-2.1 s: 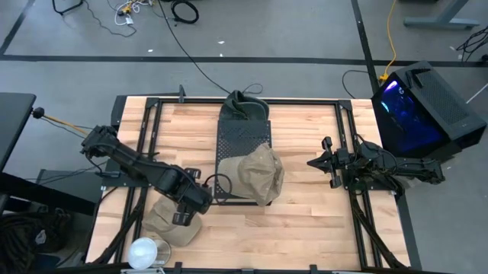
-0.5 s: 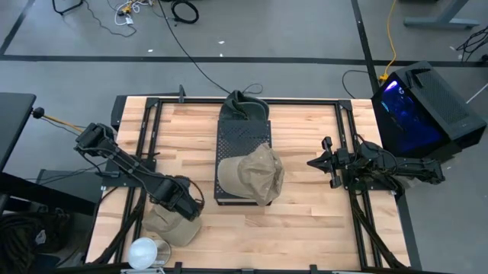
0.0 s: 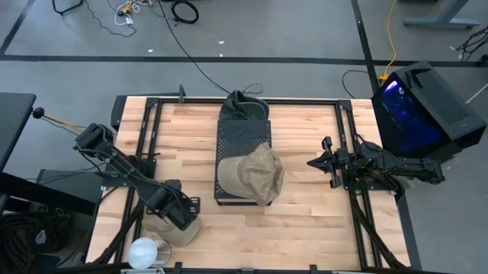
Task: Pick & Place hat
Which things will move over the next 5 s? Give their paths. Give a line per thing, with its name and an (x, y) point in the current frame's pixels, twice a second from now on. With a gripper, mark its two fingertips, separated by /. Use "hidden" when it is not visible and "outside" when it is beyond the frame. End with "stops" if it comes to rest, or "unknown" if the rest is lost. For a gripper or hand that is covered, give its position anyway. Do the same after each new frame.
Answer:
robot's left gripper: (176, 210)/(184, 210) (173, 214)/(181, 214) (168, 216)/(176, 216) (171, 221)/(179, 221) (170, 215)/(179, 215) (177, 208)/(185, 206) (174, 211)/(182, 209) (174, 211)/(181, 210) (177, 211)/(179, 210) (179, 208)/(179, 208) (173, 204)/(173, 204)

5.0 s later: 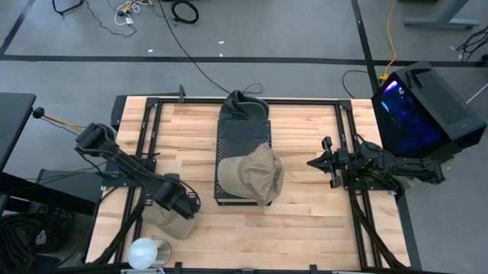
tan baseball cap: (170, 214) (172, 204) (172, 197) (172, 195) (173, 195) (176, 198) (183, 202) (185, 202) stops
robot's left gripper: (173, 203)/(173, 203) (170, 198)/(170, 198) (170, 194)/(170, 194) (167, 192)/(167, 192) (170, 191)/(170, 191) (174, 203)/(174, 203) (184, 205)/(184, 205) (186, 205)/(185, 206) (187, 203)/(184, 208) (189, 201)/(185, 213) (189, 200)/(185, 212)

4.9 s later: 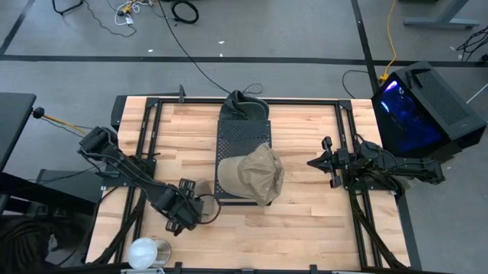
tan baseball cap: (188, 203) (186, 203) (185, 203) (185, 203) (185, 204) (185, 204) (183, 203) (183, 199) (188, 190) (206, 176) (227, 165)
robot's left gripper: (190, 202)/(186, 214) (186, 196)/(184, 208) (185, 197)/(183, 205) (187, 199)/(187, 201) (186, 201)/(186, 201) (184, 201)/(184, 201) (182, 199)/(182, 199) (177, 193)/(177, 193) (183, 183)/(183, 183) (200, 172)/(200, 172) (220, 160)/(220, 160)

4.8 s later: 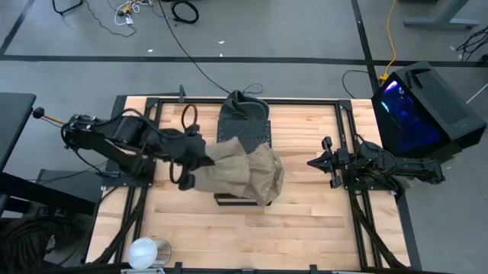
tan baseball cap: (220, 167) (237, 162) (244, 165) (250, 167) (251, 169) (252, 171) stops
robot's left gripper: (214, 164)/(214, 164) (227, 153)/(227, 153) (239, 154)/(239, 154) (244, 159)/(244, 159) (243, 158)/(243, 158) (245, 163)/(245, 163) (245, 162)/(245, 162) (248, 164)/(248, 164) (249, 163)/(248, 163) (248, 156)/(248, 160) (243, 143)/(242, 155)

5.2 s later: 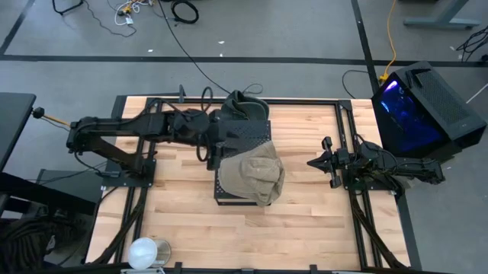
robot's left gripper: (239, 137)/(238, 150) (230, 125)/(231, 137) (218, 128)/(219, 140) (207, 131)/(208, 142) (204, 134)/(205, 145) (203, 133)/(204, 144) (203, 133)/(204, 145) (203, 137)/(204, 148) stops

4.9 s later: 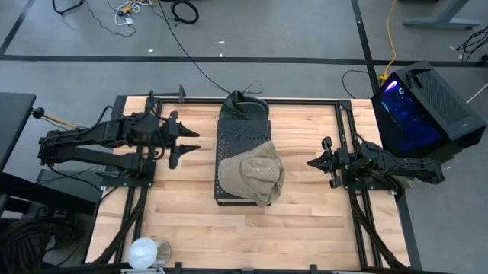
robot's left gripper: (200, 136)/(200, 147) (200, 136)/(200, 147) (197, 140)/(197, 147) (195, 153)/(195, 153) (193, 162)/(193, 162) (191, 170)/(191, 170) (189, 167)/(189, 167) (190, 152)/(190, 152) (205, 126)/(205, 126) (215, 96)/(215, 96) (213, 83)/(213, 83)

